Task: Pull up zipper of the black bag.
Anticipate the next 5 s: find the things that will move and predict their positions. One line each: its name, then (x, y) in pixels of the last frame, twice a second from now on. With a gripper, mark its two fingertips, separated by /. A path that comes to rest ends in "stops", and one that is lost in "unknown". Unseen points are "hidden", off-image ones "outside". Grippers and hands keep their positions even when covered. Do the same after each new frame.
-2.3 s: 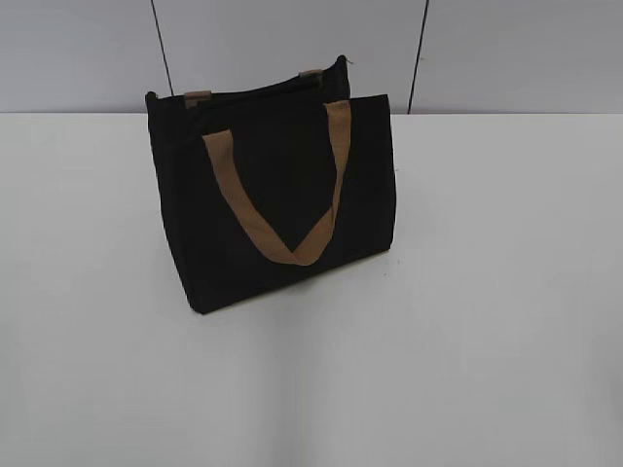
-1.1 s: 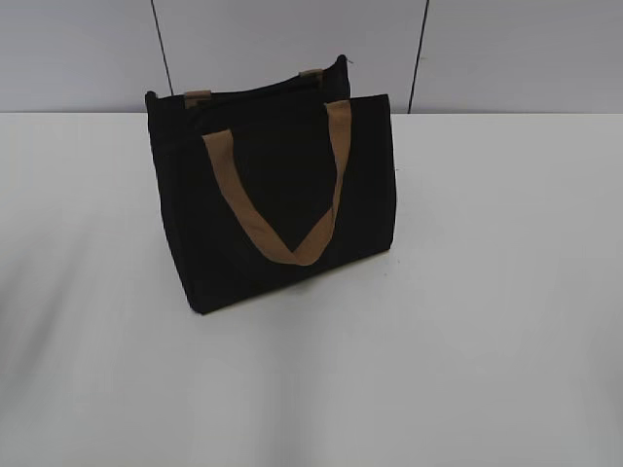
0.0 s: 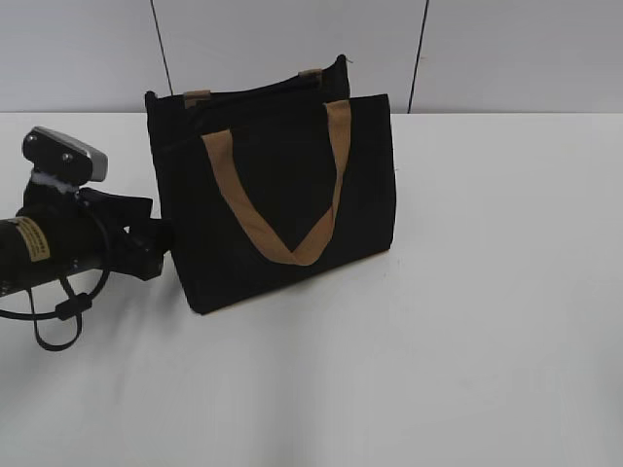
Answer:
robot's left gripper: (152, 206)/(183, 224) (179, 213)/(205, 231) (192, 215)/(202, 222) (175, 219)/(177, 220) (116, 120)/(118, 121) (104, 103)/(107, 105) (105, 90)/(108, 91) (111, 90)/(114, 92) (111, 90)/(114, 92) (111, 90)/(114, 91) (109, 73)/(111, 73)
robot's right gripper: outside outside outside outside outside outside outside (516, 238)/(546, 194) (281, 157)/(303, 115) (145, 138)/(177, 106) (133, 150)/(168, 125)

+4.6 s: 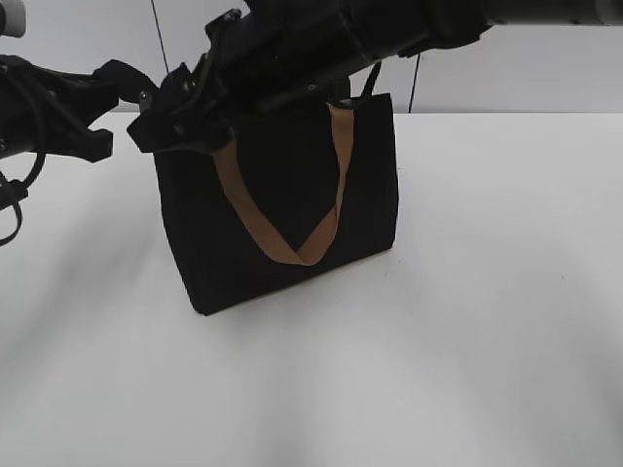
robot's left gripper: (111, 89)/(114, 90) (109, 73)/(111, 73) (110, 72)/(113, 73) (110, 71)/(113, 72) (98, 122)/(101, 122) (90, 151)/(92, 151) (84, 162)/(87, 163) (82, 166)/(84, 167) (80, 169)/(83, 170) (72, 169)/(86, 171) (10, 186)/(61, 190)
robot's right gripper: (136, 138)/(170, 109) (133, 141)/(168, 119) (141, 135)/(167, 122) (155, 111)/(163, 108) (142, 120)/(142, 120) (171, 104)/(171, 104) (221, 102)/(221, 102) (321, 76)/(321, 76) (354, 74)/(354, 74) (351, 71)/(367, 65) (396, 97)/(431, 88)

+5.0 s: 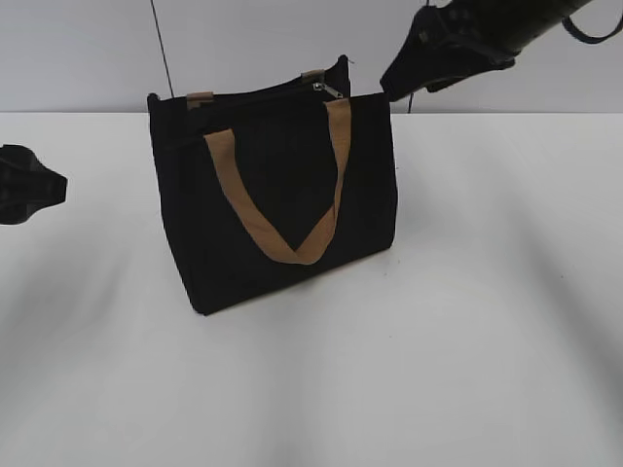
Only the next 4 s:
robot's left gripper: (14, 184)/(65, 189) outside/(2, 227) outside outside stops
robot's right gripper: (388, 92)/(422, 83) (458, 194)/(496, 179) (592, 263)/outside outside stops

